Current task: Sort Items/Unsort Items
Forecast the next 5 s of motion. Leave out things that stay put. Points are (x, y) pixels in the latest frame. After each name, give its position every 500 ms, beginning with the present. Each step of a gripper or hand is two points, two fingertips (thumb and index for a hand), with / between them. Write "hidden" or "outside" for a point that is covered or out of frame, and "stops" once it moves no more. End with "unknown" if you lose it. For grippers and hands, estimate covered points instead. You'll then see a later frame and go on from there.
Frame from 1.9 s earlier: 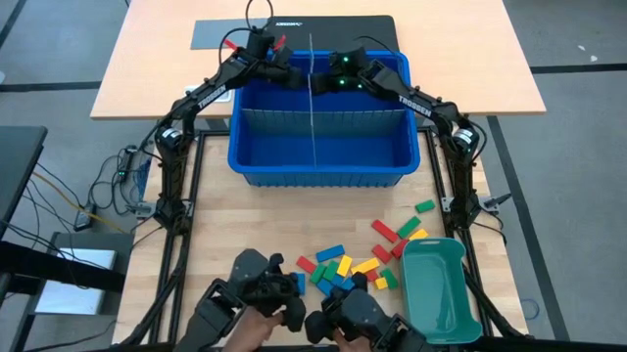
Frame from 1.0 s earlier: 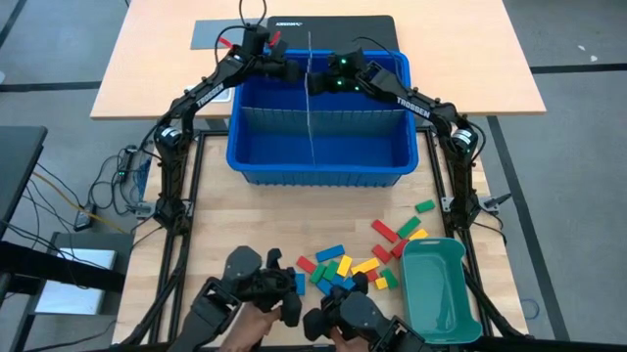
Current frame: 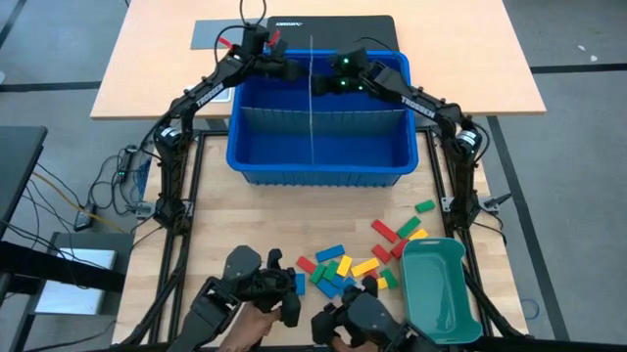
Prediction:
short gray divider: (312, 104) (313, 108) stops
hand on the left: (281, 312)/(275, 294) (272, 322)/(266, 303) (262, 331)/(256, 312) (253, 341)/(247, 321) outside outside outside outside outside (278, 342)/(269, 327) (288, 334)/(279, 317)
robot's left gripper: (312, 73)/(312, 73) (312, 73)/(312, 73) (309, 68)/(309, 68) (295, 82)/(295, 82) (306, 101)/(306, 101) (307, 115)/(307, 115) (308, 121)/(308, 121) (301, 104)/(301, 104) (301, 96)/(301, 96) (309, 87)/(309, 87) (316, 81)/(316, 81)
robot's right gripper: (312, 84)/(319, 84) (335, 97)/(340, 95) (324, 130)/(325, 130) (328, 152)/(328, 152) (327, 158)/(327, 157) (318, 157)/(318, 157) (311, 154)/(311, 154) (316, 140)/(316, 140) (331, 96)/(331, 96) (318, 94)/(318, 94) (312, 90)/(312, 90)

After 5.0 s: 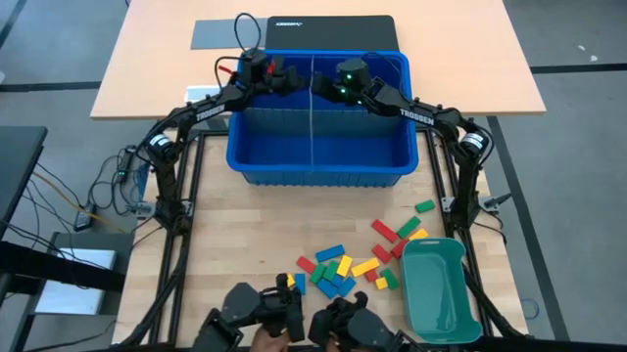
hand on the left: (288, 334)/(279, 317) (285, 336)/(278, 317) (280, 334)/(275, 315) (274, 330)/(269, 312) (268, 330)/(264, 311) outside outside outside outside outside outside
robot's left gripper: (316, 81)/(316, 81) (316, 81)/(316, 81) (316, 83)/(316, 83) (311, 85)/(311, 85) (309, 83)/(309, 83) (303, 72)/(303, 72) (287, 58)/(287, 58) (269, 47)/(269, 47) (264, 52)/(264, 52) (278, 73)/(278, 73) (283, 78)/(283, 78)
robot's right gripper: (312, 90)/(312, 90) (311, 87)/(311, 87) (310, 87)/(310, 87) (314, 86)/(315, 86) (315, 87)/(319, 87) (327, 69)/(334, 69) (329, 77)/(332, 76) (303, 85)/(306, 84) (312, 93)/(318, 92) (307, 113)/(322, 105) (304, 126)/(319, 120)

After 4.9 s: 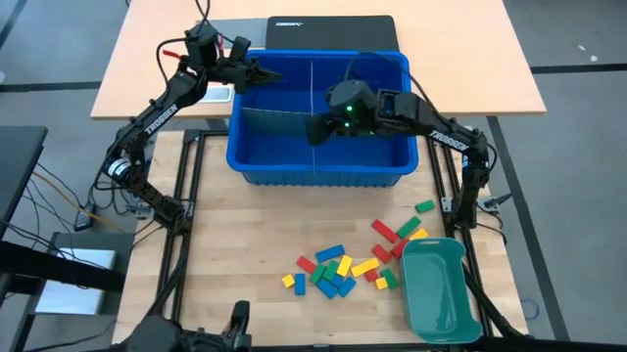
short gray divider: (312, 116) (315, 117) (316, 113) (317, 104) (325, 70) (335, 67) (341, 62) (337, 55) (333, 59) (331, 69) (329, 78)
robot's right gripper: (307, 123)/(322, 117) (309, 124)/(317, 122) (314, 106)/(315, 106) (318, 92)/(318, 92) (334, 78)/(334, 78) (341, 74)/(341, 74) (344, 68)/(344, 68) (337, 61)/(337, 61) (341, 57)/(341, 57) (337, 73)/(337, 73) (333, 86)/(333, 86)

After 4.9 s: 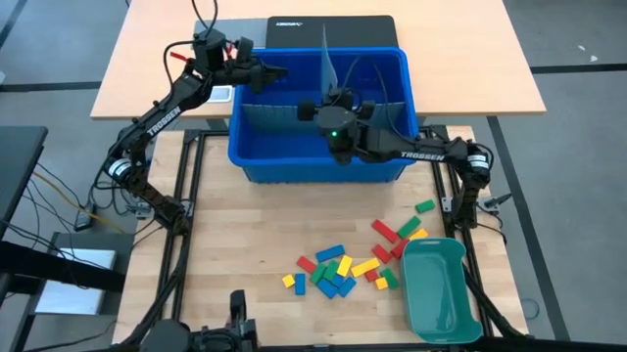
short gray divider: (329, 77) (329, 81) (327, 88) (326, 92) stops
robot's left gripper: (288, 71)/(288, 72) (288, 71)/(288, 72) (288, 72)/(288, 72) (289, 72)/(289, 72) (291, 77)/(291, 77) (279, 142)/(279, 142) (281, 150)/(281, 150) (283, 158)/(283, 158) stops
robot's right gripper: (333, 83)/(333, 83) (335, 93)/(335, 93) (332, 95)/(333, 95) (330, 106)/(330, 106) (331, 104)/(331, 104) (329, 101)/(330, 101) (329, 98)/(329, 98) (330, 99)/(330, 99) (329, 97)/(329, 97) (318, 99)/(318, 99) (311, 102)/(317, 101)

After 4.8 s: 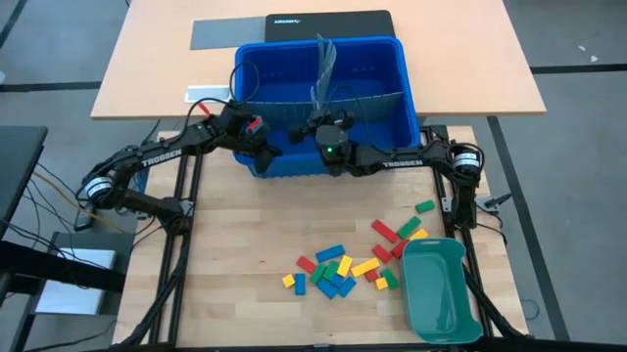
robot's left gripper: (283, 159)/(283, 159) (284, 159)/(284, 159) (284, 158)/(284, 158) (284, 157)/(284, 157) (287, 138)/(287, 138) (313, 132)/(313, 132) (317, 113)/(317, 113) (314, 114)/(314, 114) (312, 114)/(312, 114) (308, 110)/(308, 110) (308, 109)/(308, 109)
robot's right gripper: (314, 101)/(315, 101) (307, 99)/(320, 97) (314, 84)/(329, 82) (325, 52)/(325, 52) (317, 66)/(317, 66) (319, 58)/(319, 58) (322, 65)/(322, 65) (322, 65)/(322, 65) (314, 54)/(314, 54) (309, 98)/(309, 98) (308, 102)/(308, 102)

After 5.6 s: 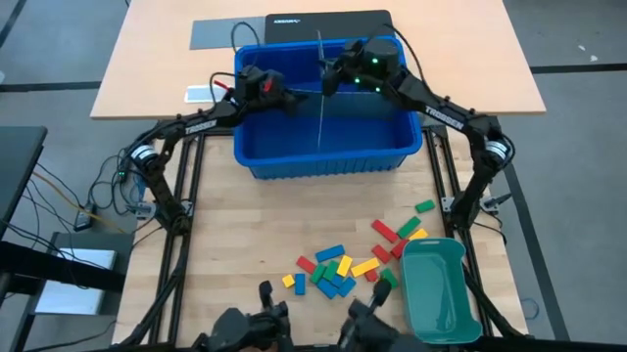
long gray divider: (325, 105) (325, 105) (325, 105) (325, 105) (325, 107) (325, 109) (325, 116) (325, 120) stops
hand on the left: (275, 345)/(265, 330) (255, 332)/(245, 316) (239, 323)/(229, 304) (235, 321)/(227, 299) (237, 330)/(234, 309) (233, 336)/(234, 315) (235, 344)/(237, 321) (237, 346)/(240, 323) outside outside outside
robot's left gripper: (308, 94)/(308, 94) (293, 79)/(293, 79) (278, 84)/(279, 84) (269, 84)/(274, 91) (273, 98)/(276, 103) (274, 103)/(275, 103) (272, 107)/(272, 107) (273, 109)/(274, 110) (272, 109)/(273, 109) (278, 109)/(278, 109) (278, 110)/(278, 110)
robot's right gripper: (320, 61)/(320, 61) (302, 83)/(302, 83) (311, 73)/(311, 73) (325, 70)/(329, 67) (332, 75)/(335, 72) (332, 73)/(334, 72) (331, 72)/(333, 71) (331, 73)/(333, 71) (338, 93)/(340, 91) (310, 83)/(310, 83) (297, 93)/(297, 93)

